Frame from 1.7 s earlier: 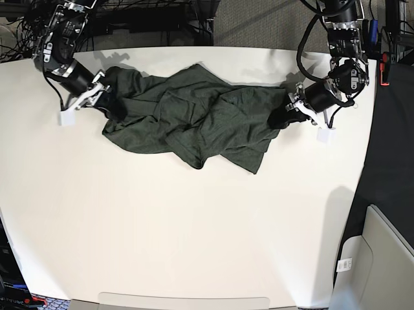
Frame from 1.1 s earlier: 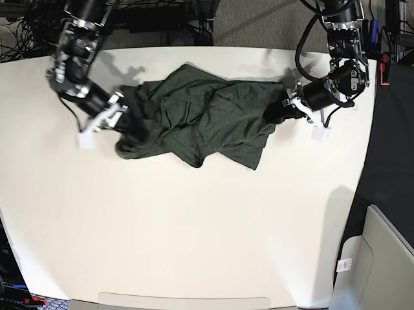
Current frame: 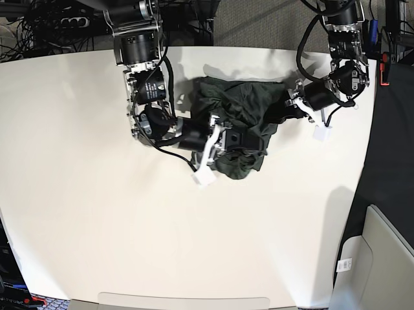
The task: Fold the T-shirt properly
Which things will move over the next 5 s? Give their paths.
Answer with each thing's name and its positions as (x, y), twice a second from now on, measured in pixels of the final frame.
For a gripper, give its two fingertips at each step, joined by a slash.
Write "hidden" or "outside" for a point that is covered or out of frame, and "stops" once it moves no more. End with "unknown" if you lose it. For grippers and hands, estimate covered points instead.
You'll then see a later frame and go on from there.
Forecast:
dark green T-shirt: (237, 124) (239, 123) (240, 123) (243, 122) (245, 120) (246, 119) (246, 119) (247, 119) (249, 119) stops
robot's left gripper: (271, 117)/(269, 118) (272, 121)/(267, 121) (300, 129)/(293, 130) (313, 120)/(306, 122) (313, 120)/(306, 122) (313, 120)/(306, 122) (312, 119)/(305, 121) (312, 119)/(305, 121) (310, 118)/(304, 121) (312, 118)/(305, 120) (319, 123)/(315, 123)
robot's right gripper: (264, 141)/(262, 142) (264, 140)/(262, 142) (264, 138)/(262, 140) (280, 129)/(278, 130) (291, 128)/(281, 142) (233, 123)/(221, 141) (242, 109)/(231, 128) (256, 116)/(254, 120) (305, 97)/(304, 102) (313, 91)/(310, 111) (249, 164)/(243, 174)

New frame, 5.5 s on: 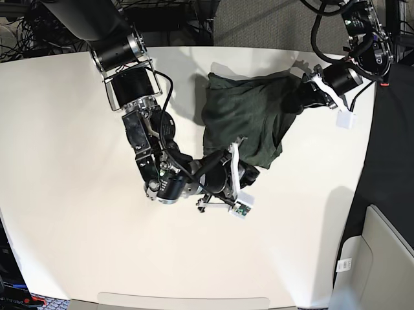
robot's left gripper: (286, 110)/(285, 110) (266, 140)/(266, 140) (260, 148)/(260, 148) (290, 153)/(290, 153) (262, 138)/(261, 138) (269, 148)/(269, 148) (275, 160)/(275, 160) (281, 174)/(280, 174) (293, 158)/(292, 158) (309, 112)/(308, 112) (306, 80)/(305, 79)
robot's right gripper: (251, 169)/(249, 172) (230, 137)/(228, 140) (230, 129)/(228, 132) (229, 125)/(227, 128) (229, 123)/(227, 126) (231, 123)/(229, 126) (236, 113)/(234, 117) (233, 105)/(232, 108) (232, 125)/(230, 128) (223, 174)/(221, 177) (232, 159)/(230, 162)

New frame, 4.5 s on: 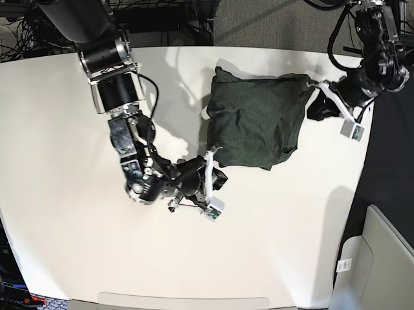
dark green T-shirt: (255, 118) (255, 118) (256, 116) (253, 112) (244, 111) (236, 110) (238, 111) stops
robot's left gripper: (309, 112)/(308, 112) (306, 80)/(305, 79) (293, 81)/(293, 80) (290, 92)/(290, 92) (299, 127)/(298, 127) (273, 144)/(272, 144) (308, 138)/(308, 138) (317, 119)/(316, 119) (320, 121)/(320, 121) (345, 128)/(344, 128) (344, 129)/(343, 129)
robot's right gripper: (223, 174)/(221, 177) (232, 159)/(230, 162) (235, 148)/(233, 151) (213, 134)/(211, 137) (200, 115)/(198, 118) (193, 104)/(191, 107) (187, 110)/(185, 113) (206, 123)/(204, 127) (259, 106)/(257, 110) (273, 78)/(272, 82) (258, 76)/(258, 80)

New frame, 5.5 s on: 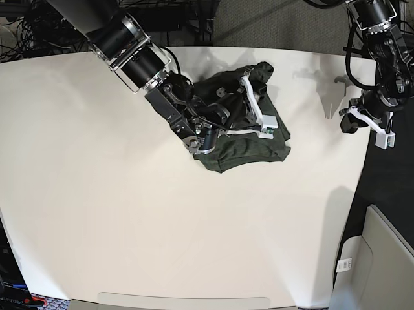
dark green T-shirt: (234, 120) (188, 145) (149, 159) (131, 166) (127, 167) stops
robot's left gripper: (344, 129)/(343, 129) (344, 129)/(343, 129) (344, 129)/(343, 129) (344, 128)/(343, 128) (345, 129)/(344, 129) (345, 128)/(344, 128) (340, 88)/(339, 88) (349, 56)/(349, 56) (343, 32)/(342, 31) (316, 5)/(315, 5) (291, 1)/(290, 1)
robot's right gripper: (253, 86)/(252, 89) (216, 116)/(214, 118) (175, 135)/(173, 137) (158, 147)/(156, 149) (172, 131)/(170, 133) (154, 124)/(151, 126) (127, 90)/(125, 92) (80, 59)/(77, 61) (56, 18)/(53, 19) (87, 0)/(84, 1) (115, 7)/(113, 8)

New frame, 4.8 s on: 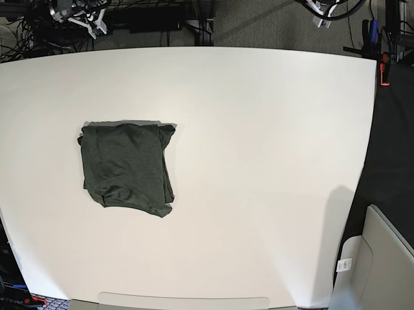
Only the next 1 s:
robot's left gripper: outside (280, 2)/(280, 2) outside
robot's right gripper: outside (133, 11)/(130, 11) (150, 7)/(148, 8)

